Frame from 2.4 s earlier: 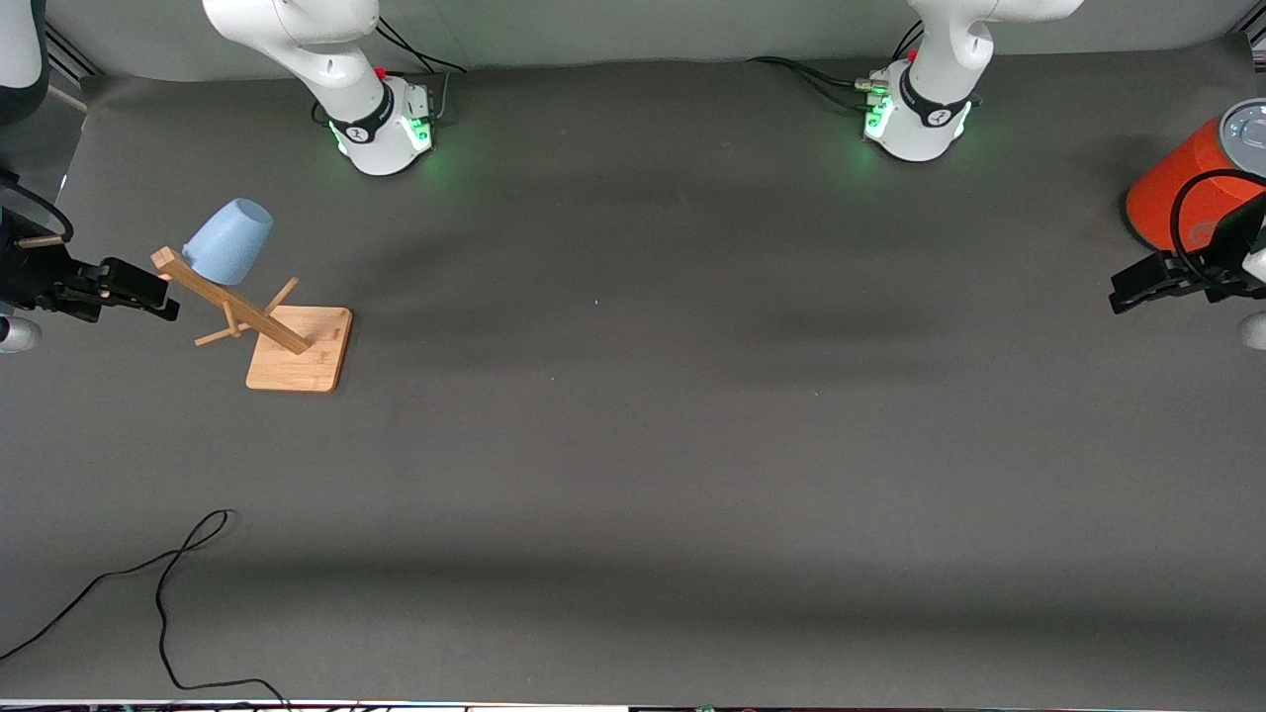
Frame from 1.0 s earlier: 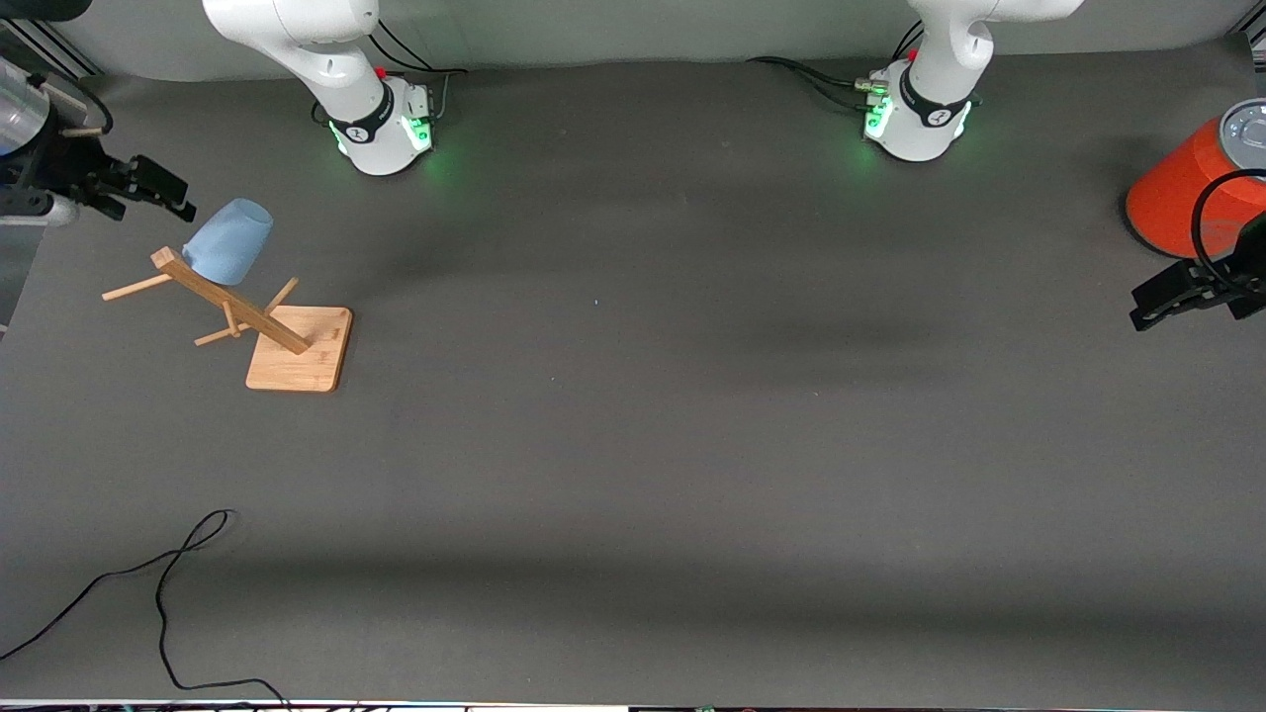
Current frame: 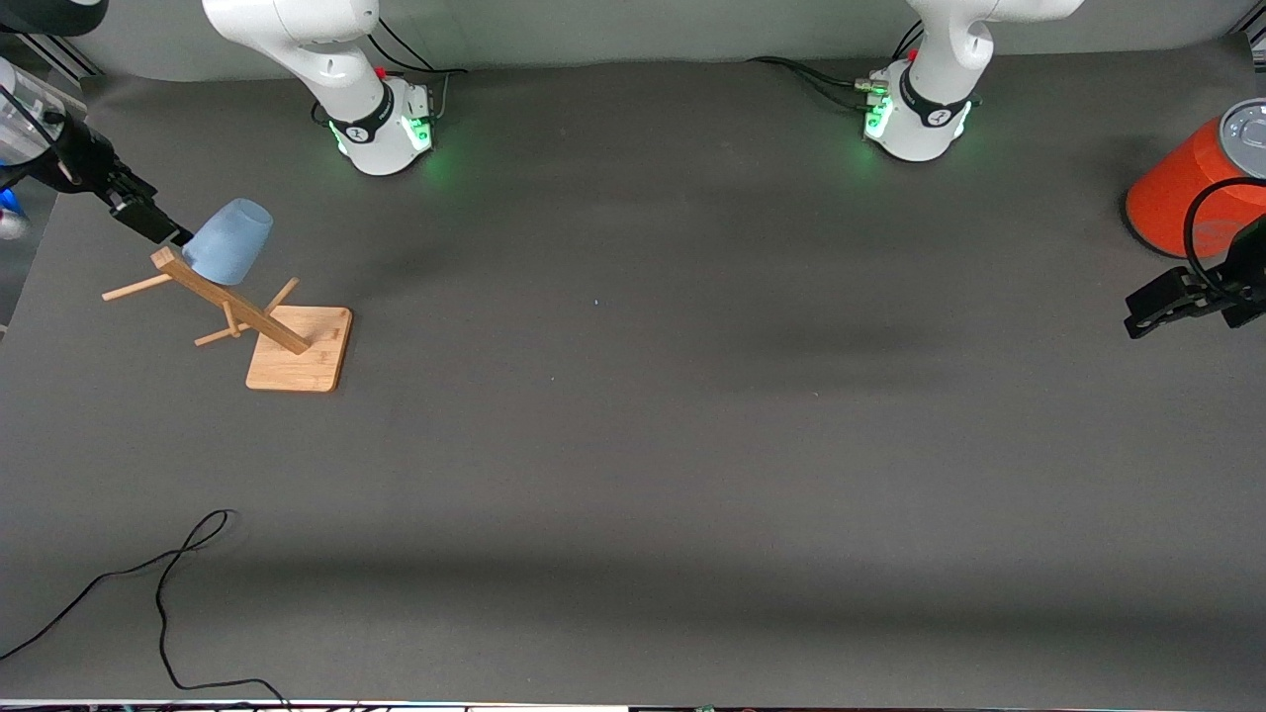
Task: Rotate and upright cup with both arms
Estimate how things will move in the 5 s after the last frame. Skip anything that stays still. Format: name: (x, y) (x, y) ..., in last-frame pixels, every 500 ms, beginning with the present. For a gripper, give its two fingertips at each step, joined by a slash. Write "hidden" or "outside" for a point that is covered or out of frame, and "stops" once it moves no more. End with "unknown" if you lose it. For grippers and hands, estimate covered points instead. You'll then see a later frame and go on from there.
light blue cup: (228, 241) (227, 241) (225, 239) (225, 230) (246, 196) (323, 160) (431, 176) (536, 225) (642, 273) (682, 300) (694, 316)
robot's right gripper: (152, 198)/(186, 239) (202, 219)/(234, 259) (221, 228)/(247, 261) (219, 226)/(245, 258) (238, 190)/(264, 224) (307, 145)/(331, 182) (464, 155)/(484, 196) (585, 223)/(600, 267) (651, 261)/(662, 302) (679, 286)/(687, 323) (686, 300)/(692, 337)

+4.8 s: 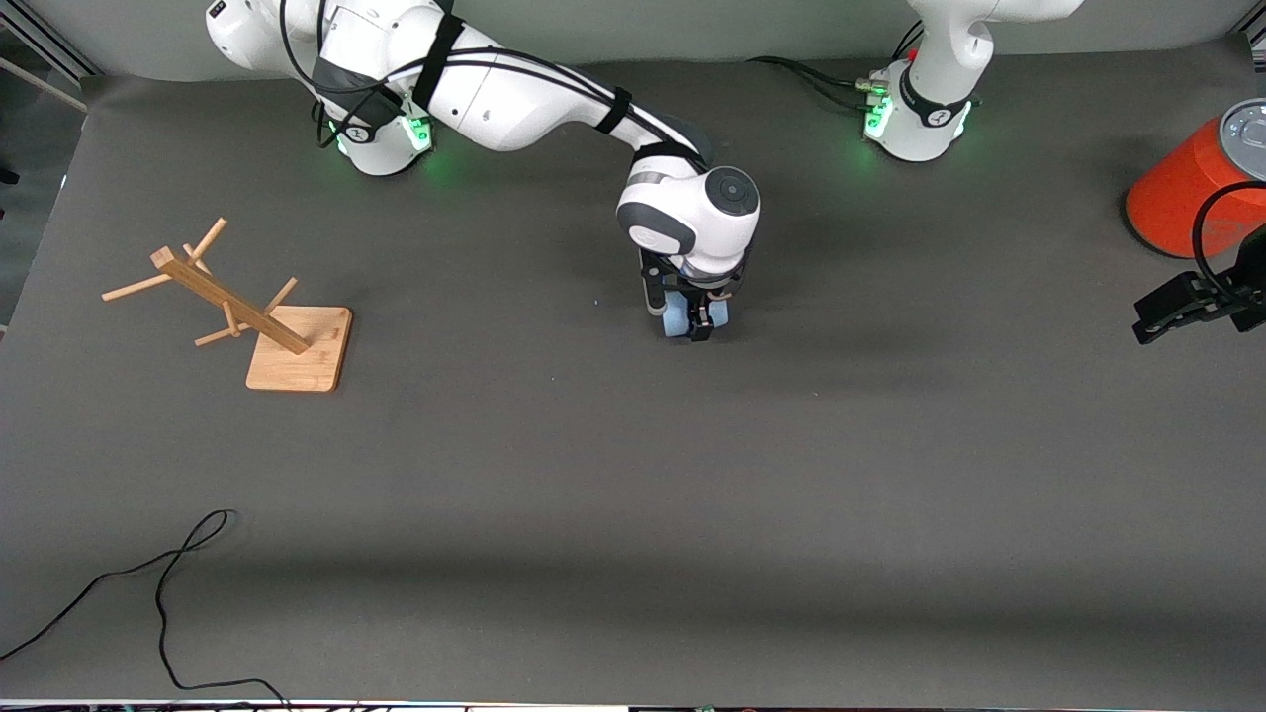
light blue cup: (694, 312) (694, 323) (696, 334) (699, 347) (701, 357) stops
robot's left gripper: (1142, 336)/(1234, 325) (1158, 337)/(1250, 325) (1146, 334)/(1236, 322) (1127, 330)/(1213, 318) (1100, 312)/(1181, 301) (938, 321)/(1013, 307) (718, 363)/(784, 343) (657, 392)/(715, 375) (653, 365)/(698, 357) (679, 371)/(718, 370) (702, 375)/(712, 376)
robot's right gripper: (684, 297)/(691, 334) (683, 306)/(690, 350) (684, 308)/(690, 353) (675, 249)/(682, 303) (534, 236)/(558, 299) (340, 243)/(390, 299) (163, 261)/(231, 296) (72, 302)/(152, 313) (66, 315)/(146, 317) (73, 312)/(152, 313) (85, 303)/(164, 303)

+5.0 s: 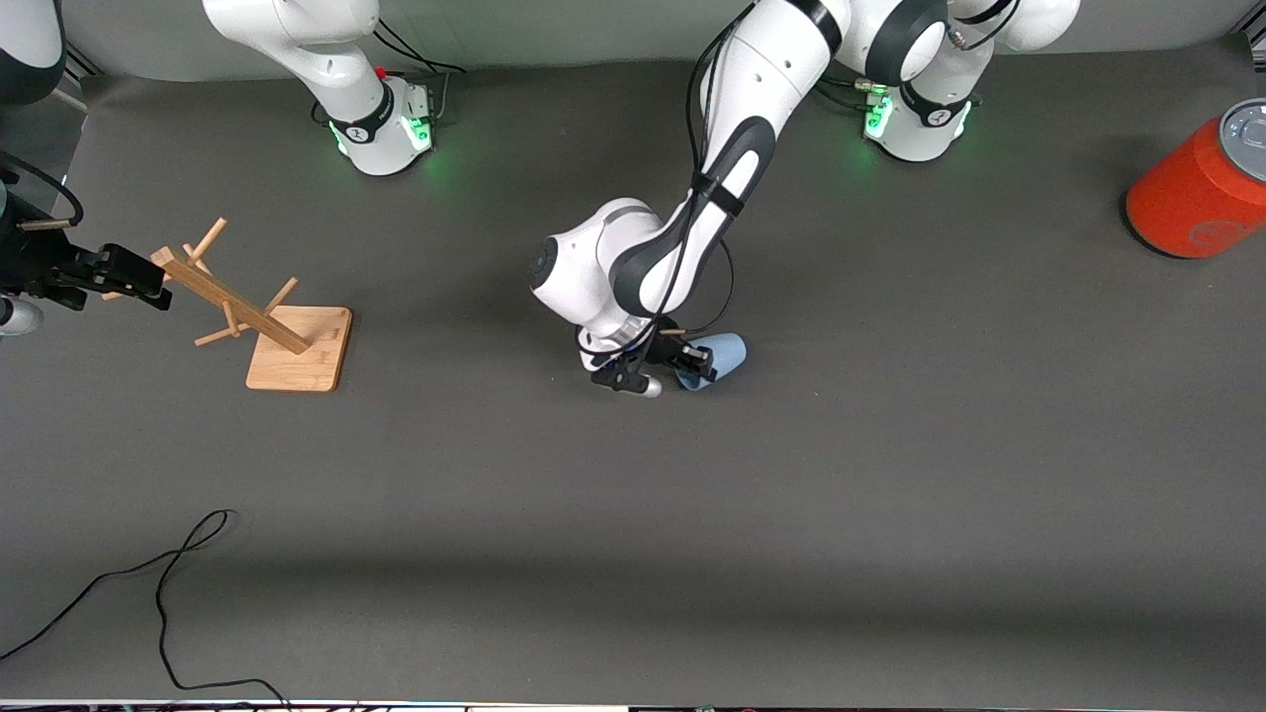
light blue cup: (710, 360) hidden (864, 314) (836, 348) (803, 389) (768, 396) (746, 386) stops
robot's left gripper: (706, 374)/(713, 376) (778, 357)/(783, 356) (883, 325)/(889, 324) (873, 339)/(878, 338) (815, 394)/(820, 392) (786, 395)/(790, 393) (767, 392)/(772, 389) (746, 401)/(779, 385) (824, 416)/(885, 387) (965, 380)/(1040, 357) (1093, 307)/(1174, 292)

